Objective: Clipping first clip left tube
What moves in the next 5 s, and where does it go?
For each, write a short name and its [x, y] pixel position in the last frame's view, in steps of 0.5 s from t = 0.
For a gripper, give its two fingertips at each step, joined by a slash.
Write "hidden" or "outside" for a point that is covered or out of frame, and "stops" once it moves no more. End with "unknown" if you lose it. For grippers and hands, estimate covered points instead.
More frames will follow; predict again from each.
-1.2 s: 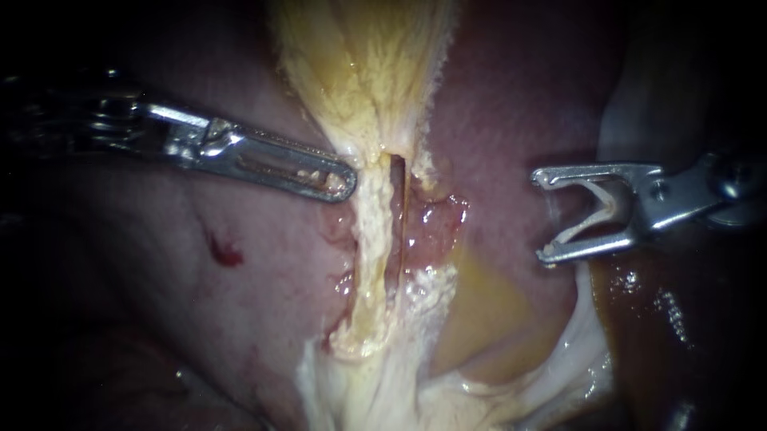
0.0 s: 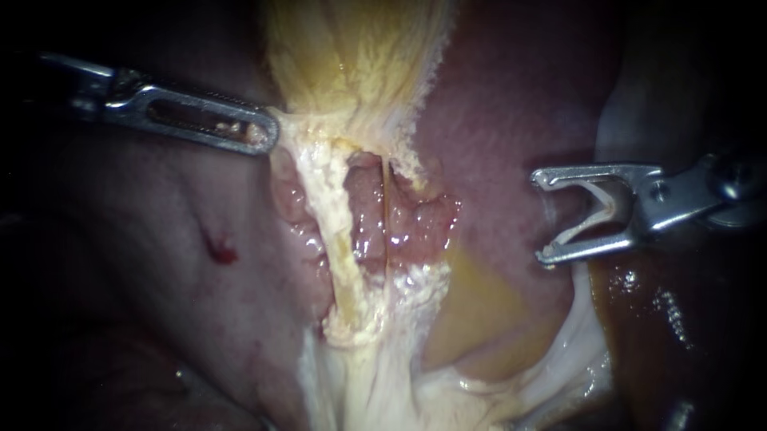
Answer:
white surgical clip: [582, 214] [521, 237] [459, 261] [397, 284] [386, 282] [365, 288] [344, 295] [338, 301] [340, 318] [343, 335] [344, 348]
thick whitish tube (cystic duct): [336, 233] [336, 234] [337, 234] [338, 235] [338, 234] [331, 233] [328, 234] [328, 237] [328, 245] [328, 254] [328, 260]
right gripper: [533, 176]/[537, 256] [475, 204]/[478, 279] [417, 231]/[419, 302] [358, 259]/[361, 324] [347, 257]/[351, 321] [325, 263]/[329, 328] [303, 272]/[307, 336] [295, 280]/[299, 343] [297, 298]/[303, 359] [297, 315]/[308, 377] [295, 328]/[311, 392]

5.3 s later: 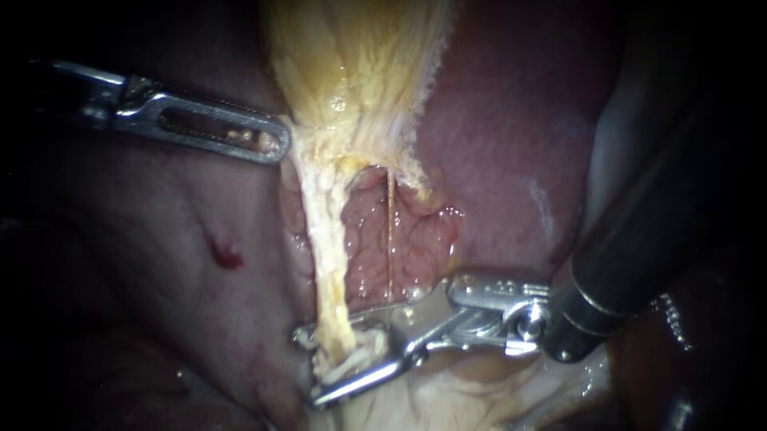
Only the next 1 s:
right gripper: [294, 335]/[313, 401] [292, 335]/[312, 401] [288, 353]/[295, 372]

